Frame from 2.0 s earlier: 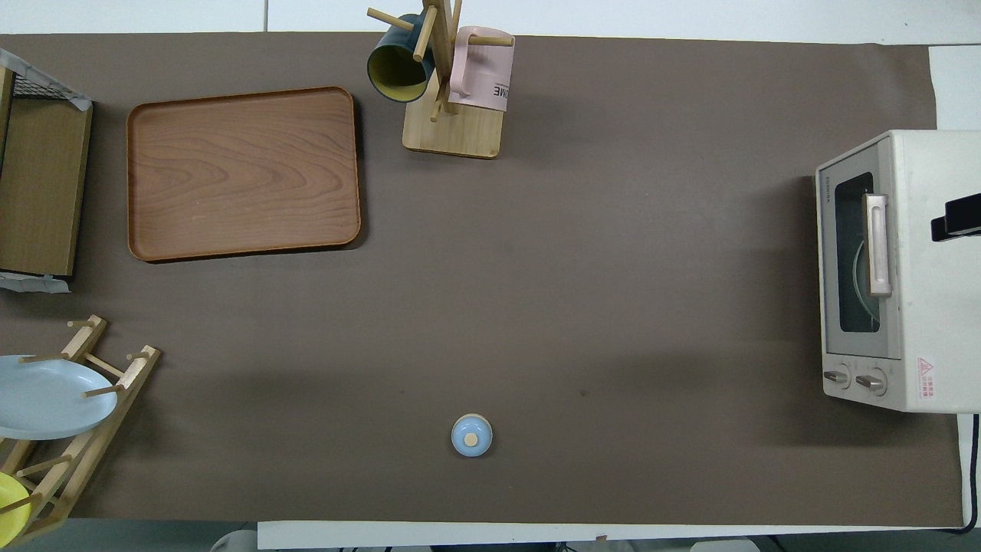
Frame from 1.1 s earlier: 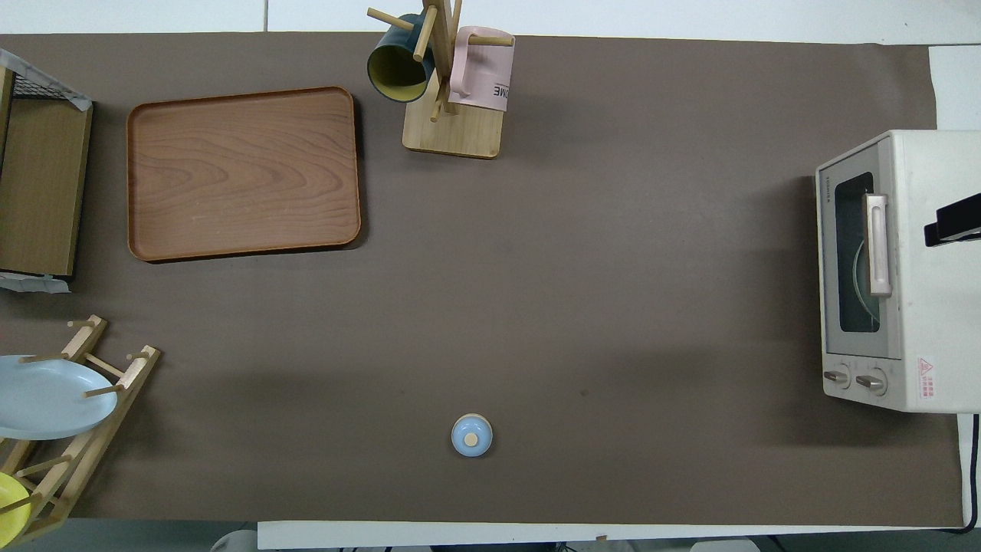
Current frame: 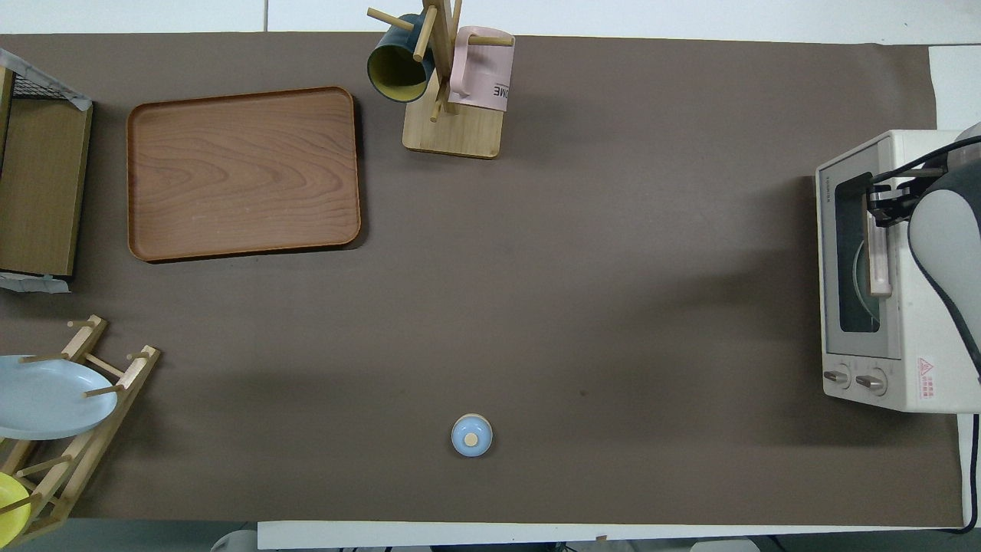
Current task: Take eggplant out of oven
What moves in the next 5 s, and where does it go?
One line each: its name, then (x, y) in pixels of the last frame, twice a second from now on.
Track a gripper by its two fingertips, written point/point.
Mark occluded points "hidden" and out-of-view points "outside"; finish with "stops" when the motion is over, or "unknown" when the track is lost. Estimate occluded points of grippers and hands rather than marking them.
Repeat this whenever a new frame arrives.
toaster oven door: (858, 250) (857, 250) (821, 250) (789, 255) (778, 258) stops
pale green plate: (886, 281) (886, 281) hidden (871, 282) (862, 282) (849, 282) hidden hidden hidden hidden (661, 275)
robot's right gripper: (883, 219)/(882, 219) (875, 224)/(875, 224) (793, 219)/(793, 219) (732, 227)/(732, 227) (713, 227)/(709, 227) (721, 222)/(693, 219) (798, 260)/(762, 259) (816, 269)/(784, 271) (796, 271)/(792, 272) (740, 260)/(738, 260) (570, 259)/(569, 259)

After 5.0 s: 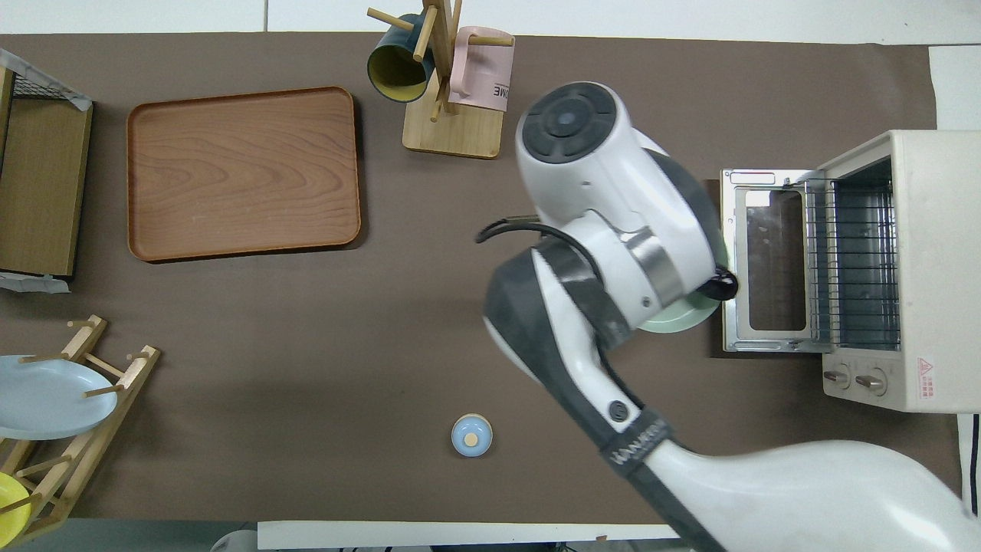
toaster oven door: (774, 261) (774, 261) (774, 261) (774, 261) (774, 261) (774, 261) (774, 261) (786, 256) (842, 251) (858, 250) (858, 250)
pale green plate: (665, 274) (485, 279) (464, 273) stops
dark purple eggplant: (693, 261) (500, 283) (473, 276) (464, 274) hidden hidden (323, 212) (244, 177) (223, 162) stops
robot's left gripper: outside outside outside (285, 265)/(219, 282) (463, 255)/(410, 274) (473, 267)/(445, 277) (386, 229)/(367, 236) (230, 165)/(210, 169) (241, 153)/(200, 159) (144, 191)/(71, 205) (52, 226)/outside
robot's right gripper: (575, 259)/(574, 259) (430, 268)/(429, 267) (426, 249)/(392, 240) (602, 191)/(579, 189) (652, 243)/(652, 243) (686, 255)/(686, 255) (708, 262)/(707, 262) (724, 258)/(723, 258) (849, 221)/(842, 223) (883, 212)/(829, 218) (979, 235)/(887, 242)

